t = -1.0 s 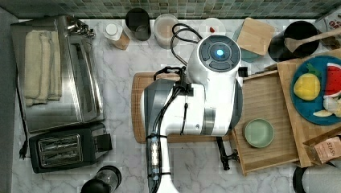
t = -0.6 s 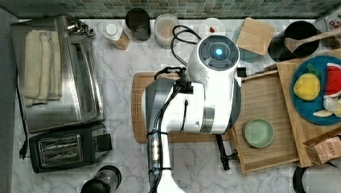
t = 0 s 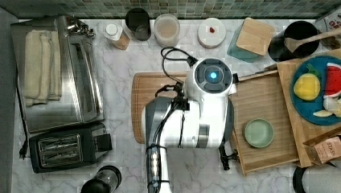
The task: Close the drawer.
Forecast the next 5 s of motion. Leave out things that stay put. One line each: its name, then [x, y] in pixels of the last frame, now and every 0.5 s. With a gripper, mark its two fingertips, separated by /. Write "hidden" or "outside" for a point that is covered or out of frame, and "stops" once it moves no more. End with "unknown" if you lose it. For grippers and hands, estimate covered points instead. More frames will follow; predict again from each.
wooden drawer with black handle: [258, 122] [258, 122] [258, 122] [258, 122] [258, 122] [258, 122] [258, 122] [265, 120] [281, 116] [300, 112] [312, 109]
small green bowl: [259, 133] [259, 133] [259, 133] [259, 133] [259, 133] [259, 133] [259, 133] [266, 131] [282, 127] hidden hidden
gripper: [193, 102]/[189, 100] [186, 113]/[182, 111] [179, 114]/[174, 114] [185, 120]/[181, 121] [191, 120]/[187, 121] [201, 132]/[198, 132] [209, 131]/[205, 132] [218, 130]/[215, 130] [235, 122]/[231, 123] [253, 117]/[249, 118] [264, 114]/[259, 115]

